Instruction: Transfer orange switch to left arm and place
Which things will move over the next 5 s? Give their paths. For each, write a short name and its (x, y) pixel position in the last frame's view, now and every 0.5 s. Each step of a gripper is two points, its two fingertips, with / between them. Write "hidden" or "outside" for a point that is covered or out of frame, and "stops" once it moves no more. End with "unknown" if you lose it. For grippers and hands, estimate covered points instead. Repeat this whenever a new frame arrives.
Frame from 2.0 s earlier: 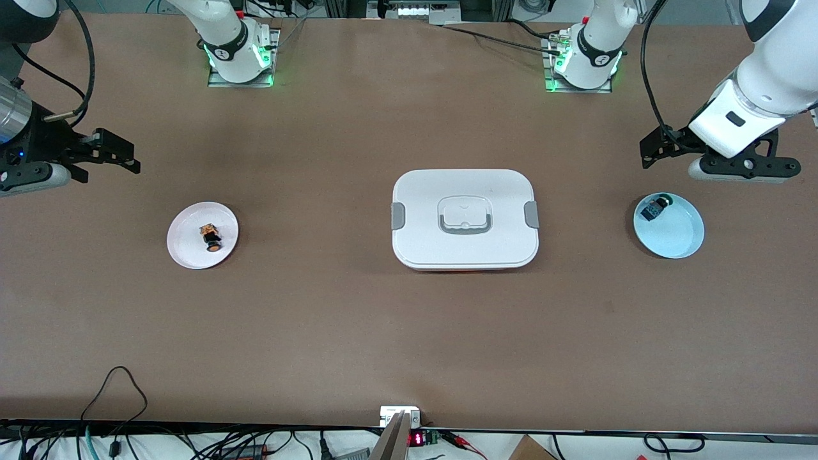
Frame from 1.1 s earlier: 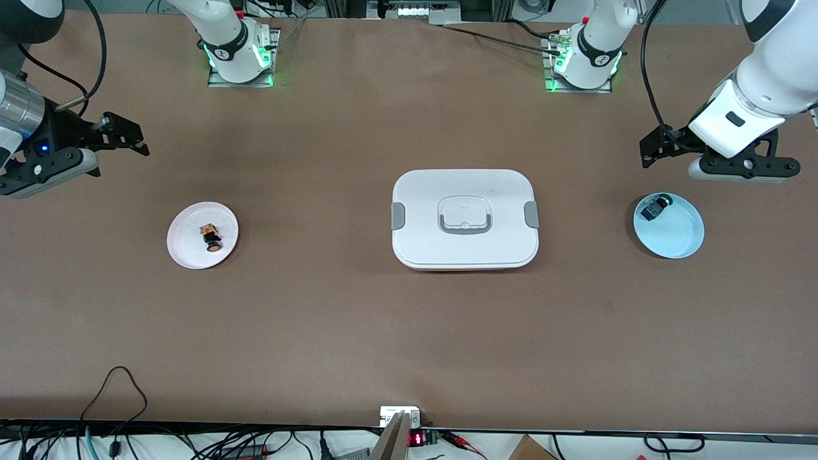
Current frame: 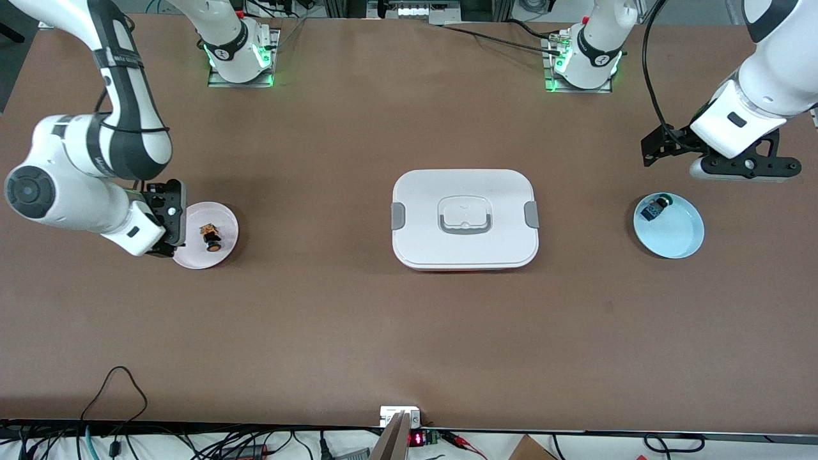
orange and black switch: (211, 236) (211, 236) (211, 236) (211, 236) (211, 236) (211, 236) (217, 234) (268, 219) (318, 204) (386, 180) (467, 167)
robot's right gripper: (181, 242)/(182, 204) (202, 248)/(197, 215) (213, 247)/(203, 218) (215, 250)/(204, 221) (214, 250)/(204, 221) (216, 248)/(206, 221) (216, 246)/(209, 225) (242, 244)/(234, 222) (309, 226)/(304, 198) (392, 196)/(392, 163) (473, 186)/(479, 151)

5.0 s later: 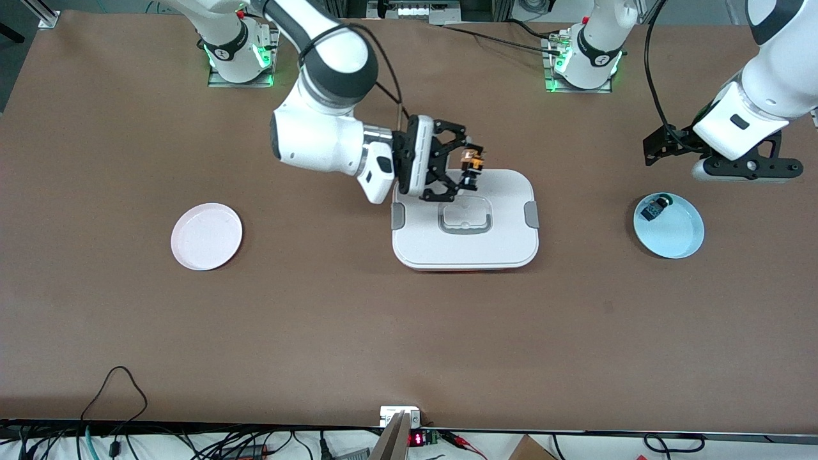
orange and black switch: (472, 166) (493, 158) (494, 165) (495, 171) (495, 171) (495, 171) (495, 171) (495, 171) (498, 171) (538, 182) (593, 207)
robot's left gripper: (647, 161)/(697, 163) (610, 143)/(643, 148) (593, 149)/(602, 147) (546, 157)/(543, 156) (531, 165)/(521, 171) (499, 162)/(487, 169) (493, 165)/(487, 168) (493, 165)/(487, 168) (492, 159)/(490, 165) (539, 169)/(545, 179) (594, 189)/(603, 202)
robot's right gripper: (477, 185)/(483, 150) (499, 174)/(508, 135) (501, 176)/(509, 137) (500, 191)/(505, 153) (501, 191)/(506, 152) (501, 191)/(506, 152) (501, 192)/(506, 153) (494, 200)/(502, 149) (453, 213)/(457, 155) (323, 193)/(318, 134) (248, 166)/(255, 114)

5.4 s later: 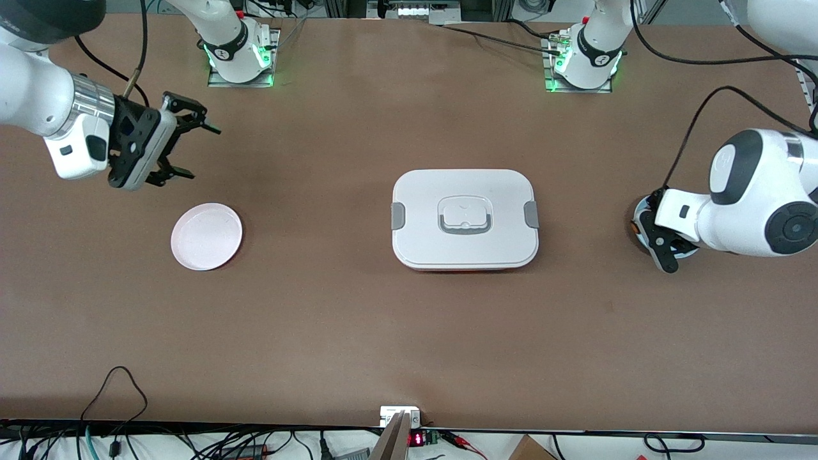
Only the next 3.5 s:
orange and black switch: (639, 227) (660, 239) (665, 239) (673, 240) stops
robot's left gripper: (645, 209)/(653, 225) (669, 228)/(671, 244) (677, 228)/(677, 247) (679, 224)/(679, 252) (702, 206)/(711, 243) (696, 189)/(728, 221) (664, 170)/(713, 188) (673, 176)/(726, 177)
robot's right gripper: (192, 172)/(218, 131) (138, 174)/(179, 150) (117, 181)/(163, 163) (109, 188)/(158, 177) (109, 196)/(159, 185) stops

